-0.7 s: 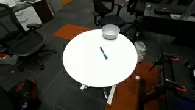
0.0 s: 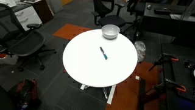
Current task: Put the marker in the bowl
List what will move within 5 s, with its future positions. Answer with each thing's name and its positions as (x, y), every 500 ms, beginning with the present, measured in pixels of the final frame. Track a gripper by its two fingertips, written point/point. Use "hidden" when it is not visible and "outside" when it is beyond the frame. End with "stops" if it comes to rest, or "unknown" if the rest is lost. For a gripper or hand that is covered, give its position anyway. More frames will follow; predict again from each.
gripper: outside (162, 20)/(164, 37) (136, 28)/(127, 38) (123, 39)/(113, 45) (114, 44)/(103, 48) (110, 47)/(99, 50) (109, 47)/(99, 50) (109, 49)/(99, 51) (108, 50)/(99, 52) (105, 51)/(101, 52) (104, 51)/(102, 51)

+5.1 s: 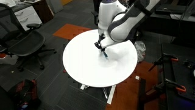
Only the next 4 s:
green marker: (103, 51) (106, 36) (110, 24) (114, 12) (115, 17) (115, 21) (113, 26) (110, 32) (109, 33)
gripper: (104, 50)/(102, 50) (105, 34)/(103, 35) (111, 13)/(109, 14) (113, 10)/(111, 11) (115, 15)/(113, 16) (115, 20)/(113, 20) (113, 21)/(111, 22) (114, 22)/(107, 23) (114, 21)/(105, 22)

